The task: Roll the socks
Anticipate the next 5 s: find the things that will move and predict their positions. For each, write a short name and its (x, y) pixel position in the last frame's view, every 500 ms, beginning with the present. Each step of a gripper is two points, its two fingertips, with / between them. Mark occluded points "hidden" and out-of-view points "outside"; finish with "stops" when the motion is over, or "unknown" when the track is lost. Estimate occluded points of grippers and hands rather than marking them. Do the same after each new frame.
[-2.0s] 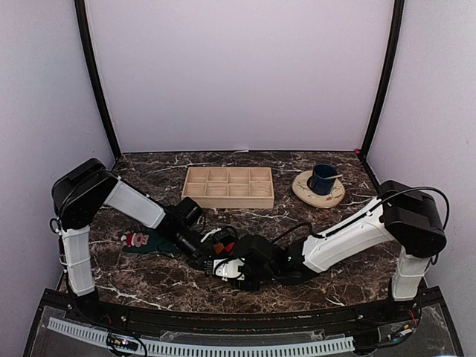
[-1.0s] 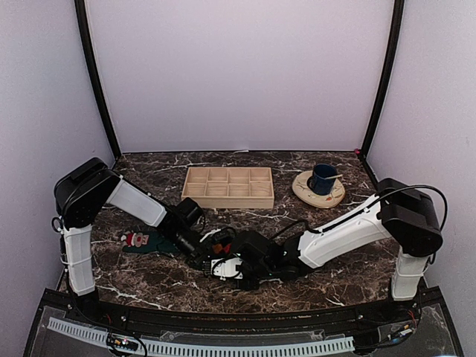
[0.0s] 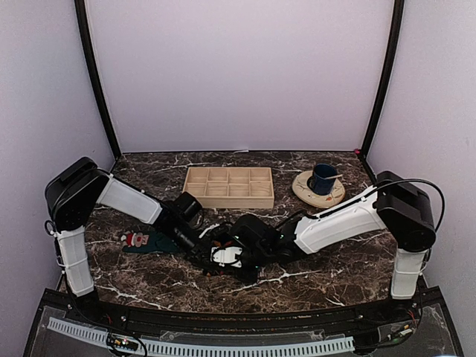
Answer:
left gripper: (208, 268)/(213, 266) (208, 261)/(213, 258) (208, 253)/(211, 251) (208, 248)/(211, 244) (206, 244)/(209, 241) (211, 256)/(214, 252) (218, 272)/(221, 265) (225, 282)/(228, 272) stops
right gripper: (228, 274)/(228, 266) (229, 273)/(228, 267) (230, 273)/(228, 268) (231, 273)/(228, 268) (231, 273)/(228, 269) (232, 273)/(229, 269) (234, 273)/(231, 269) (237, 274)/(234, 270) (238, 274)/(235, 271) (241, 276)/(237, 272) (245, 278)/(240, 272)

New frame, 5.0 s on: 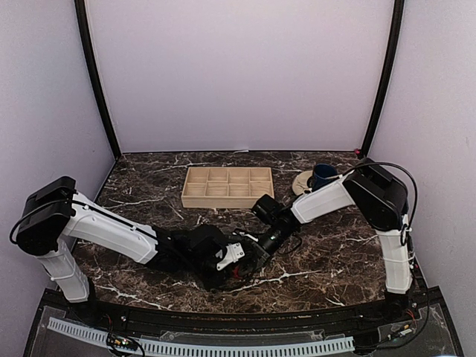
right gripper: (245, 278)/(240, 272) (248, 278)/(243, 271) (251, 277)/(246, 269) (256, 271)/(252, 265) (262, 265)/(259, 261) (267, 267)/(265, 263) (251, 279)/(251, 273) (238, 288)/(240, 277) (231, 289)/(233, 276) (228, 290)/(231, 277) (230, 285)/(232, 274)

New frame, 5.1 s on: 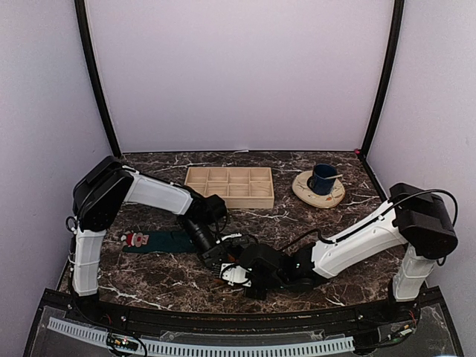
black, red and orange argyle socks: (235, 266) (233, 265) (233, 265) (234, 266) (235, 266) (236, 267) (242, 272) stops
left gripper: (224, 276)/(228, 274) (222, 271)/(227, 268) (220, 264)/(224, 261) (220, 265)/(224, 262) (221, 266)/(224, 263) (221, 267)/(224, 263) (223, 276)/(227, 271) (228, 287)/(232, 279) (236, 292)/(238, 279) (241, 291)/(242, 277) (242, 290)/(243, 277)
right gripper: (231, 285)/(232, 274) (234, 283)/(234, 274) (237, 281)/(236, 275) (238, 282)/(237, 276) (239, 283)/(237, 278) (240, 283)/(238, 279) (246, 289)/(244, 284) (249, 290)/(247, 286) stops

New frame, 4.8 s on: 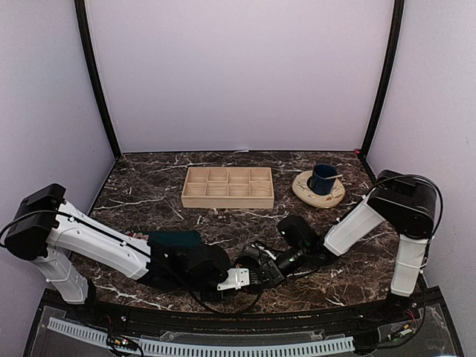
black, red and orange argyle socks: (245, 273) (245, 273) (245, 273) (245, 273) (246, 273) (247, 274) (249, 274) (252, 274) (255, 274) hidden (254, 285)
left gripper: (242, 289)/(243, 277) (241, 290)/(242, 279) (242, 292)/(242, 281) (243, 293)/(243, 282) (244, 294)/(243, 282) (247, 293)/(245, 282) (251, 293)/(249, 282) (251, 293)/(251, 283) (252, 293)/(253, 284) (250, 294)/(253, 288) (248, 294)/(253, 290)
right gripper: (252, 290)/(250, 286) (252, 290)/(250, 286) (252, 290)/(250, 286) (252, 290)/(250, 286) (252, 290)/(250, 286) (253, 290)/(251, 286) (255, 291)/(252, 286) (261, 290)/(257, 284) (267, 289)/(263, 282) (275, 285)/(272, 279) (283, 277)/(280, 272)

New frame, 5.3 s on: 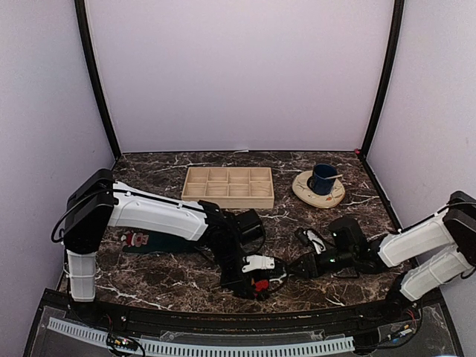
left gripper: (248, 295)/(254, 292) (245, 294)/(251, 292) (245, 294)/(251, 292) (245, 294)/(251, 292) (245, 294)/(251, 292) (245, 294)/(251, 292) (245, 294)/(251, 292) (243, 291)/(249, 289) (239, 286)/(244, 283) (234, 276)/(239, 273) (229, 266)/(234, 263)
right gripper: (288, 271)/(286, 268) (295, 269)/(293, 265) (280, 286)/(280, 280) (265, 298)/(266, 289) (257, 299)/(259, 287) (255, 298)/(258, 286) (255, 298)/(257, 286) (254, 295)/(255, 285) (253, 293)/(254, 285) stops

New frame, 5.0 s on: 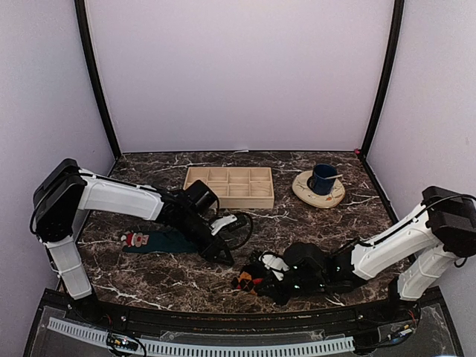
left gripper: (229, 266)/(234, 263) (233, 275)/(237, 271) (237, 284)/(241, 278) (245, 288)/(248, 276) (252, 291)/(254, 277) (254, 292)/(256, 279) (254, 293)/(257, 280) (254, 293)/(257, 281) (251, 291)/(254, 282) (248, 288)/(253, 283) (246, 286)/(251, 283)
right gripper: (255, 292)/(254, 286) (257, 291)/(256, 285) (258, 290)/(257, 285) (259, 290)/(258, 285) (260, 290)/(259, 285) (261, 291)/(260, 286) (263, 292)/(261, 286) (265, 292)/(263, 286) (270, 291)/(268, 283) (279, 284)/(277, 278) (284, 280)/(283, 275)

